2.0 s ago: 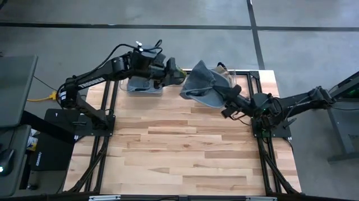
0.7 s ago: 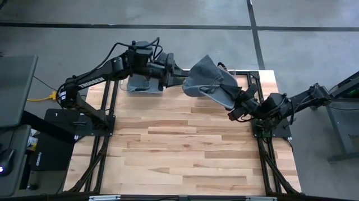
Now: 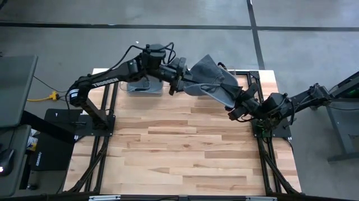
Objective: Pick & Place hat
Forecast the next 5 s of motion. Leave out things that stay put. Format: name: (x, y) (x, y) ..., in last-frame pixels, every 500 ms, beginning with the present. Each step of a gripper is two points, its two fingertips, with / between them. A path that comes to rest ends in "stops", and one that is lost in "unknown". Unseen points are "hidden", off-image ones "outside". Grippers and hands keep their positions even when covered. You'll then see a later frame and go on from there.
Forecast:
blue denim cap: (211, 82) (211, 82) (211, 82) (210, 81) (210, 80) (208, 73) (196, 61) (178, 54) (161, 51) (153, 49) (148, 57)
robot's left gripper: (196, 89)/(200, 82) (197, 88)/(200, 81) (197, 89)/(199, 82) (198, 85)/(198, 85) (198, 85)/(198, 85) (198, 76)/(198, 76) (192, 60)/(192, 60) (176, 53)/(176, 53) (160, 52)/(160, 52) (151, 49)/(151, 49) (148, 58)/(148, 58)
robot's right gripper: (221, 85)/(222, 85) (222, 85)/(222, 85) (221, 86)/(221, 86) (221, 86)/(221, 85) (220, 87)/(222, 84) (224, 87)/(229, 81) (228, 87)/(233, 81) (222, 89)/(228, 83) (218, 89)/(223, 83) (215, 87)/(220, 81) (210, 86)/(215, 80)

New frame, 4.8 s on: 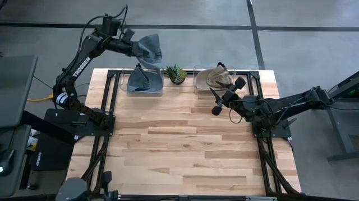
blue denim cap: (149, 52) (147, 64) (146, 70) (145, 74) (144, 76) (143, 76) stops
robot's left gripper: (149, 53)/(149, 53) (147, 64)/(147, 64) (146, 68)/(146, 68) (144, 71)/(144, 71) (142, 73)/(142, 73) (138, 73)/(139, 73) (135, 76)/(140, 75) (127, 71)/(136, 69) (133, 74)/(138, 71) (141, 84)/(141, 84) (139, 85)/(139, 85)
robot's right gripper: (210, 88)/(215, 82) (210, 85)/(215, 79) (210, 84)/(216, 79) (211, 84)/(216, 79) (210, 86)/(216, 80) (210, 87)/(215, 82) (209, 89)/(214, 83) (209, 91)/(214, 85) (209, 92)/(213, 86) stops

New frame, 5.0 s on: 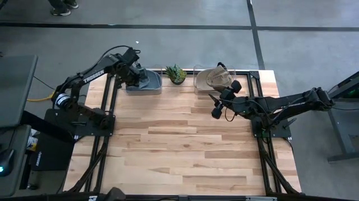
robot's left gripper: (139, 85)/(139, 85) (141, 88)/(141, 88) (143, 88)/(143, 88) (146, 79)/(146, 79) (155, 81)/(155, 81) (164, 99)/(164, 99) (152, 99)/(152, 99) (141, 98)/(141, 98) (140, 99)/(140, 99) (137, 104)/(137, 104) (140, 106)/(140, 106)
robot's right gripper: (209, 94)/(213, 89) (209, 95)/(213, 89) (209, 95)/(213, 89) (208, 98)/(212, 92) (220, 99)/(223, 94) (228, 105)/(229, 101) (235, 99)/(236, 95) (237, 98)/(238, 94) (236, 97)/(236, 93) (234, 98)/(234, 94) (227, 105)/(229, 100)

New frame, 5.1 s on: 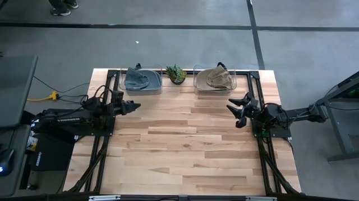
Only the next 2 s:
robot's left gripper: (140, 106)/(140, 106) (141, 110)/(141, 110) (142, 112)/(142, 112) (145, 116)/(145, 116) (145, 120)/(145, 120)
robot's right gripper: (227, 106)/(229, 100) (225, 109)/(227, 103) (224, 113)/(225, 107) stops

